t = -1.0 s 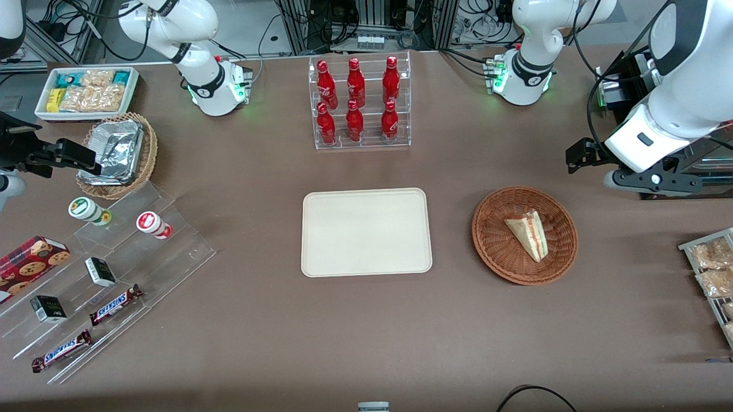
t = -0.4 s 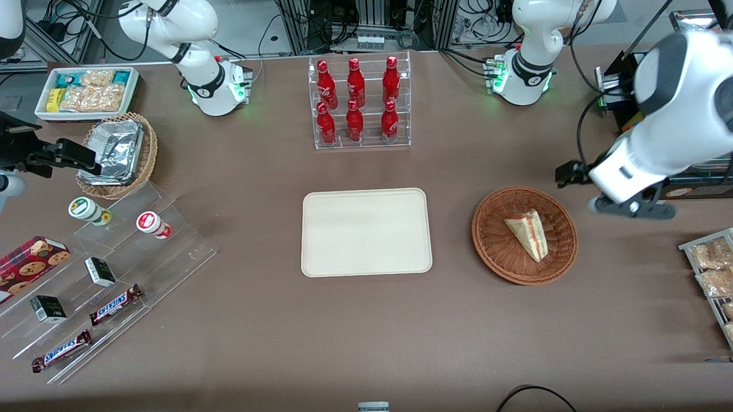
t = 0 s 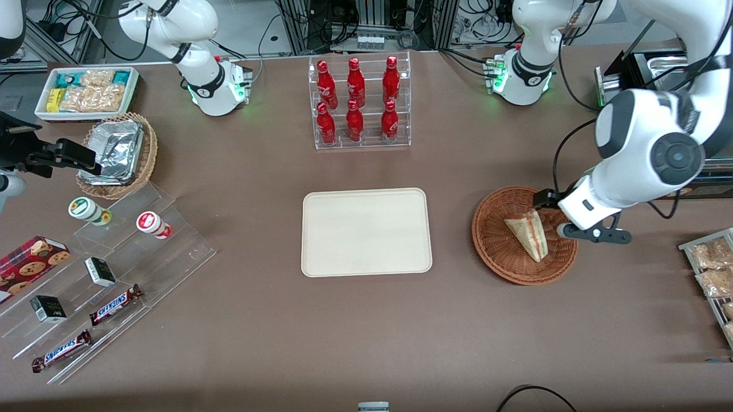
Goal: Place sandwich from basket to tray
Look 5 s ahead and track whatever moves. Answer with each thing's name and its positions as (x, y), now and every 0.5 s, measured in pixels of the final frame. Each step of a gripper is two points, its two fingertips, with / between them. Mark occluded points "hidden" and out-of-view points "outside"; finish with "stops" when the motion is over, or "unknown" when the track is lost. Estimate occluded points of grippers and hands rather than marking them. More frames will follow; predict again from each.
triangular sandwich: (529, 233) (529, 233) (529, 233) (529, 233) (529, 233) (534, 237) (511, 245) (448, 248) (387, 239) (377, 237) (368, 234)
gripper: (538, 208)/(576, 212) (525, 220)/(558, 215) (523, 226)/(547, 207) (518, 229)/(540, 211) (516, 231)/(535, 216) (526, 228)/(532, 224) (506, 232)/(511, 229) (443, 230)/(448, 228) (387, 223)/(392, 222) (362, 217)/(368, 216) (357, 222)/(371, 220)

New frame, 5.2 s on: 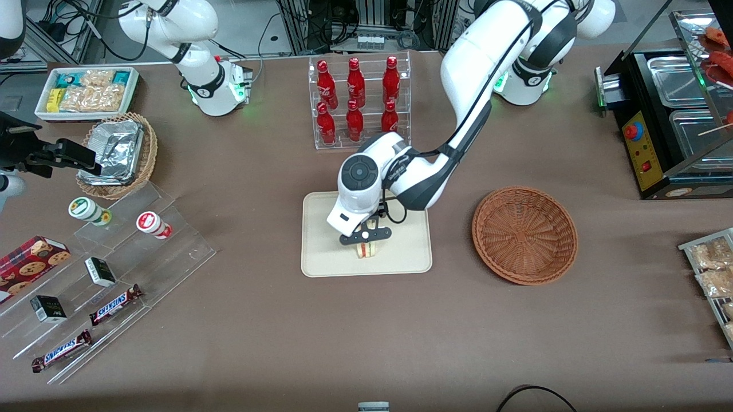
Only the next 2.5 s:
gripper: (349, 223)/(371, 220) (354, 220)/(387, 214) (404, 237)/(439, 231) (438, 235)/(475, 229) (475, 228)/(513, 223) (548, 190)/(592, 194)

